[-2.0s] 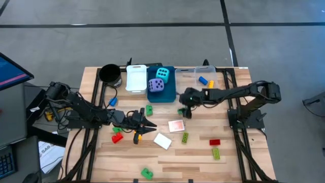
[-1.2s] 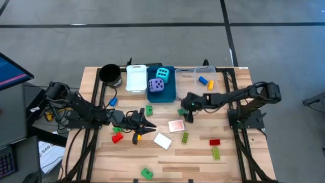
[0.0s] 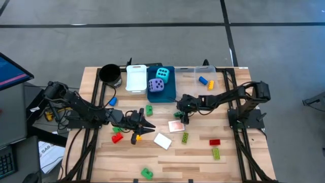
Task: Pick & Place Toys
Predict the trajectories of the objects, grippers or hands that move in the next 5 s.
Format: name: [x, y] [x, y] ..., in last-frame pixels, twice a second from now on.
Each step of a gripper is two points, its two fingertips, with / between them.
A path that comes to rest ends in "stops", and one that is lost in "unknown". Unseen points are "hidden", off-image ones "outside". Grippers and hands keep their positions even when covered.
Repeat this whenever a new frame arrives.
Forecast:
robot's left gripper: [155, 128]/[155, 130] [155, 128]/[155, 130] [156, 127]/[155, 130] [156, 124]/[156, 127] [157, 118]/[157, 121] stops
robot's right gripper: [175, 116]/[176, 107] [174, 115]/[175, 106] [176, 120]/[177, 111] [183, 121]/[184, 113] [193, 109]/[196, 100] [195, 111]/[198, 103] [193, 112]/[196, 103] [192, 104]/[196, 96] stops

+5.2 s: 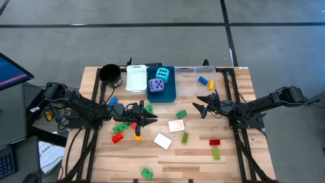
robot's right gripper: [192, 103]/[196, 97] [193, 100]/[197, 95] [191, 105]/[195, 98] [189, 111]/[192, 104] [188, 120]/[189, 110] [186, 119]/[186, 110] [185, 115]/[185, 106] [183, 119]/[182, 110] stops

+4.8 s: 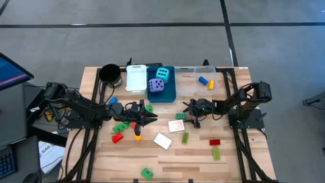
dark green toy brick: [181, 116] [181, 116] [181, 115] [188, 103] [198, 88] [202, 82] [200, 88] stops
robot's right gripper: [184, 121]/[183, 112] [182, 120]/[182, 113] [182, 118]/[182, 114] [181, 111]/[182, 107] [193, 90]/[196, 87] [202, 82]/[206, 81] [195, 89]/[205, 82] [190, 123]/[191, 112] [198, 145]/[194, 133] [191, 146]/[187, 136] [187, 148]/[181, 139]

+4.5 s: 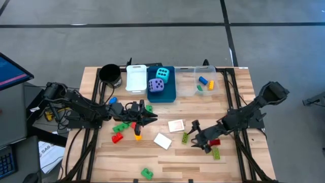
lime green toy brick: [185, 138] hidden hidden hidden hidden hidden [200, 95] [210, 77] hidden [207, 87] [207, 87]
robot's left gripper: [158, 116]/[157, 119] [158, 117]/[157, 119] [157, 119]/[157, 121] [157, 119]/[157, 121] [157, 119]/[157, 121] [157, 119]/[157, 122] [157, 120]/[157, 122] [158, 117]/[158, 120] [158, 111]/[158, 114] [159, 108]/[159, 110] [158, 98]/[159, 100]
robot's right gripper: [191, 146]/[187, 136] [187, 148]/[181, 139] [188, 145]/[182, 136] [192, 146]/[186, 138] [189, 141]/[187, 137] [192, 130]/[190, 126] [202, 96]/[204, 91] [207, 82]/[211, 79] [204, 88]/[211, 84] [212, 122]/[215, 113] [218, 142]/[220, 132]

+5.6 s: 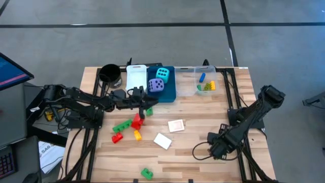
robot's left gripper: [159, 99]/[159, 101] [159, 105]/[159, 107] [159, 105]/[159, 107] [159, 105]/[159, 107] [159, 105]/[159, 107] [159, 105]/[159, 107] [159, 105]/[159, 107] [159, 106]/[159, 108] [159, 107]/[159, 109] [159, 112]/[158, 115] [157, 125]/[156, 127]
robot's right gripper: [220, 148]/[221, 138] [218, 147]/[219, 137] [217, 147]/[217, 137] [218, 148]/[219, 138] [218, 147]/[219, 137] [218, 146]/[219, 141] [212, 143]/[213, 139] [206, 109]/[210, 106] [213, 83]/[217, 80] [206, 73]/[211, 70] [209, 80]/[214, 74]

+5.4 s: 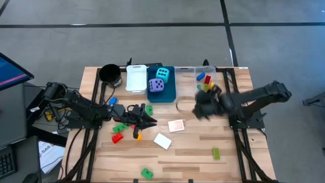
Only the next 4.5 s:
robot's left gripper: [157, 122]/[157, 124] [158, 111]/[158, 114] [159, 104]/[159, 107] [158, 101]/[158, 104] [155, 93]/[155, 96] [153, 91]/[153, 93] stops
robot's right gripper: [196, 99]/[202, 92] [191, 129]/[197, 123] [203, 140]/[208, 134] [208, 144]/[215, 140] [211, 148]/[219, 147] [210, 156]/[218, 155] [209, 156]/[217, 155] [213, 154]/[221, 153] stops

